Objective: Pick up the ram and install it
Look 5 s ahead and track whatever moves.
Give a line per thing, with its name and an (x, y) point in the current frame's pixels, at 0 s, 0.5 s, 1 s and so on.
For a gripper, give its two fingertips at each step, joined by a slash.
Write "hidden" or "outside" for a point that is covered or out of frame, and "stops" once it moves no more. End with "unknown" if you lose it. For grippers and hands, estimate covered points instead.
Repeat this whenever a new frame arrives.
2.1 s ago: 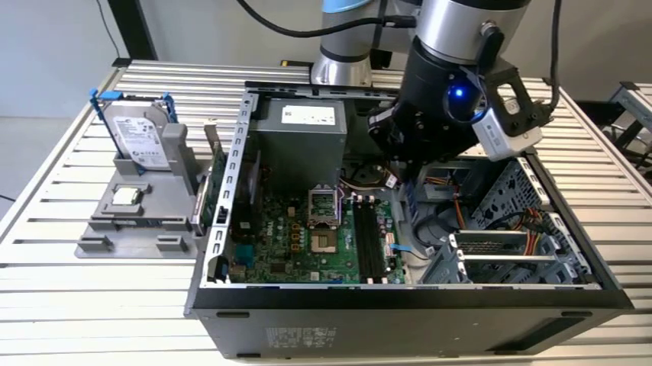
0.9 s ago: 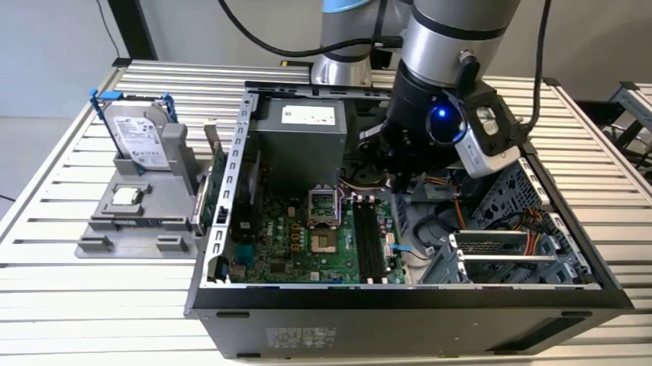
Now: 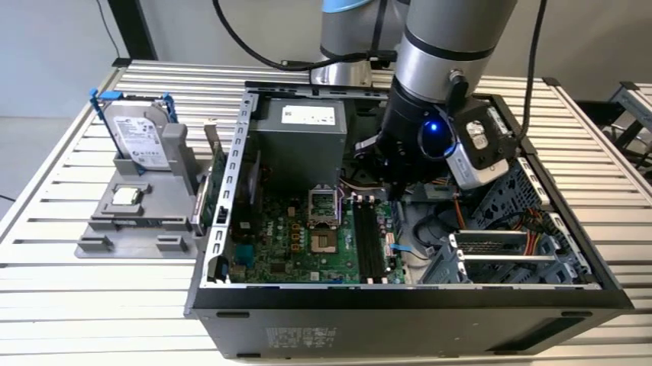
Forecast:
RAM stick: (395, 213) (394, 218) (395, 222) (396, 226) (395, 229) (394, 231) (391, 231) (388, 231) (387, 233) stops
gripper: (393, 195)/(393, 195) (393, 200)/(393, 200) (393, 204)/(393, 204) (395, 207)/(395, 207) (394, 211)/(394, 211) (392, 215)/(392, 215) (392, 215)/(392, 215) (388, 218)/(388, 218) (386, 221)/(386, 221) (385, 226)/(385, 226) (385, 228)/(385, 228)

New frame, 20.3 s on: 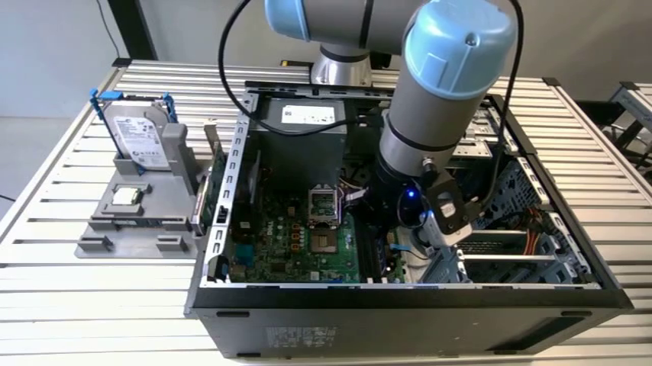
gripper: (379, 234)/(379, 234) (379, 235)/(379, 235) (402, 232)/(358, 231) (410, 229)/(353, 227) (414, 220)/(355, 218) (415, 216)/(356, 214) (384, 220)/(384, 220) stops

